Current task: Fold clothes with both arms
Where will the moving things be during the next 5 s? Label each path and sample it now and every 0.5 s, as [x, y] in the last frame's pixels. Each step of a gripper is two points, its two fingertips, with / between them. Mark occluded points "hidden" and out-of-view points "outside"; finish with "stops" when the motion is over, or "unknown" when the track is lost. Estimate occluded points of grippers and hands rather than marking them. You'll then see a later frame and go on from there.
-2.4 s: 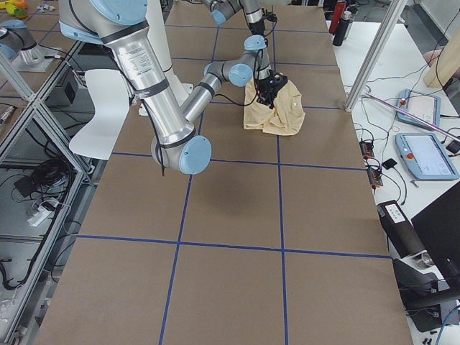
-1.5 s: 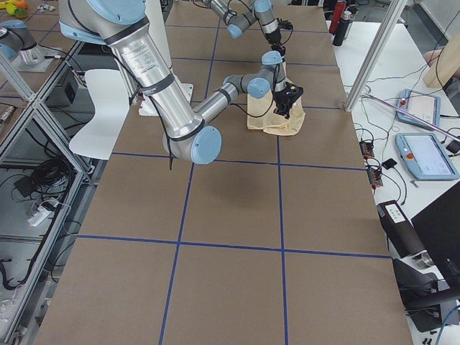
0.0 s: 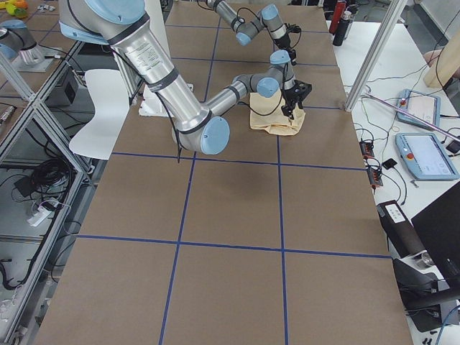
pale yellow shirt: [277, 104] [277, 104] [277, 104] [277, 104] [277, 104] [277, 104] [277, 104] [277, 104] [277, 104] [271, 108] [258, 112]
robot's left gripper: [293, 65]/[295, 66] [292, 57]/[294, 57] [285, 52]/[287, 52] [284, 52]/[286, 52] [284, 53]/[286, 53] [284, 53]/[286, 53] [283, 53]/[285, 53] [283, 53]/[285, 53] [283, 54]/[285, 54] [282, 54]/[284, 55] [279, 54]/[281, 54]
robot's right gripper: [300, 110]/[292, 119] [283, 105]/[272, 117] [267, 106]/[256, 119] [265, 111]/[254, 124] [266, 115]/[255, 125] [261, 117]/[249, 127] [259, 119]/[248, 128] [258, 121]/[249, 129] [254, 125]/[254, 125] [250, 123]/[250, 124] [223, 115]/[223, 115]

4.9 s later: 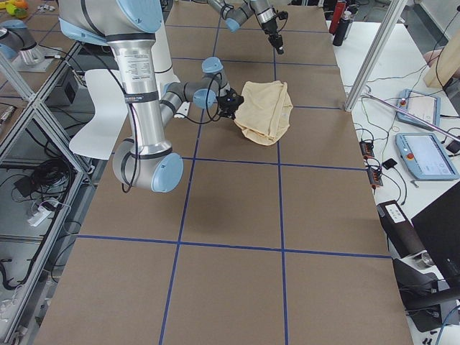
pale yellow shirt: [264, 111] [243, 114] [230, 116] stops
robot's left gripper: [280, 54]/[282, 54] [275, 55]/[277, 55] [270, 56]/[272, 56] [253, 69]/[255, 69] [236, 80]/[238, 82] [236, 81]/[238, 83] [240, 80]/[241, 83] [240, 82]/[240, 85] stops
robot's right gripper: [234, 119]/[234, 119] [196, 110]/[196, 111] [196, 108]/[187, 114] [232, 99]/[218, 110] [262, 100]/[249, 112] [265, 102]/[252, 114] [265, 104]/[253, 116] stops

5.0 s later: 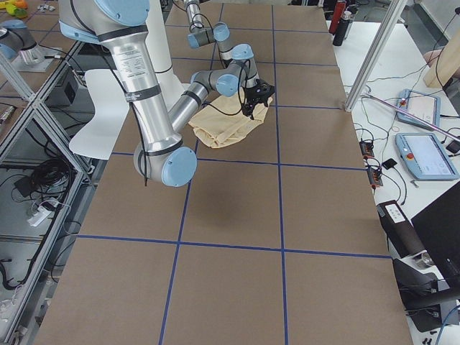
pale yellow shirt: [231, 116] [236, 112] [240, 109] [247, 106] [255, 104] [260, 103] stops
robot's left gripper: [239, 85]/[240, 87] [239, 86]/[239, 86] [253, 78]/[253, 78] [280, 77]/[280, 77] [298, 80]/[298, 80] [292, 73]/[293, 75] [275, 58]/[275, 60] [268, 53]/[268, 55] [267, 54]/[267, 56] stops
robot's right gripper: [266, 108]/[253, 119] [266, 107]/[253, 119] [266, 106]/[253, 118] [265, 106]/[252, 117] [265, 106]/[252, 117] [265, 102]/[252, 114] [255, 96]/[244, 109] [241, 95]/[229, 107] [228, 97]/[215, 107] [229, 102]/[216, 111] [226, 104]/[213, 112]

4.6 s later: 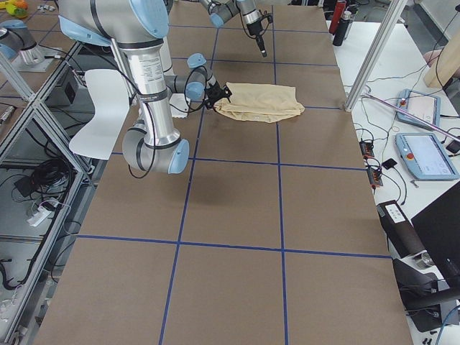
robot's left gripper: [265, 55]/[265, 57] [264, 56]/[265, 58] [264, 57]/[264, 59] [263, 57]/[264, 59] [263, 58]/[263, 60] [254, 64]/[256, 65] [231, 75]/[233, 76] [219, 81]/[222, 82] [222, 81]/[226, 82] [226, 81]/[230, 82] [226, 84]/[230, 85]
robot's right gripper: [229, 103]/[216, 111] [226, 104]/[213, 112] [224, 107]/[215, 112] [220, 110]/[220, 110] [221, 108]/[221, 108] stops

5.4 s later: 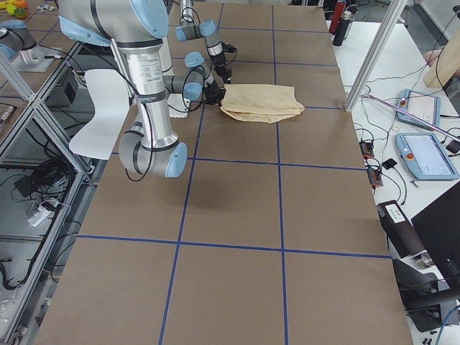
robot's left gripper: [226, 83]/[230, 84] [225, 84]/[228, 85] [224, 85]/[228, 86] [224, 86]/[227, 87] [225, 85]/[225, 85] [220, 76]/[220, 76] [230, 66]/[230, 67] [249, 64]/[249, 64] [262, 67]/[262, 67] [277, 72]/[278, 72] [292, 66]/[297, 66]
robot's right gripper: [221, 106]/[221, 106] [221, 105]/[221, 105] [221, 105]/[221, 105] [221, 105]/[220, 105] [221, 105]/[221, 105] [218, 102]/[218, 103] [223, 97]/[223, 97] [248, 96]/[248, 96] [262, 100]/[262, 100] [279, 104]/[279, 104] [308, 95]/[297, 103]

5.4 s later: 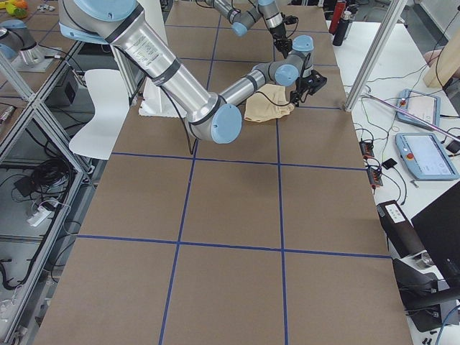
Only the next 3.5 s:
robot's left gripper: [286, 58]/[290, 58] [269, 38]/[270, 40] [271, 10]/[266, 16] outside outside outside stops
robot's right gripper: [310, 96]/[297, 107] [302, 119]/[296, 134] [298, 158]/[299, 178] [292, 193]/[300, 216] [288, 205]/[297, 230] [283, 208]/[291, 233] [280, 209]/[287, 234] [279, 209]/[286, 234]

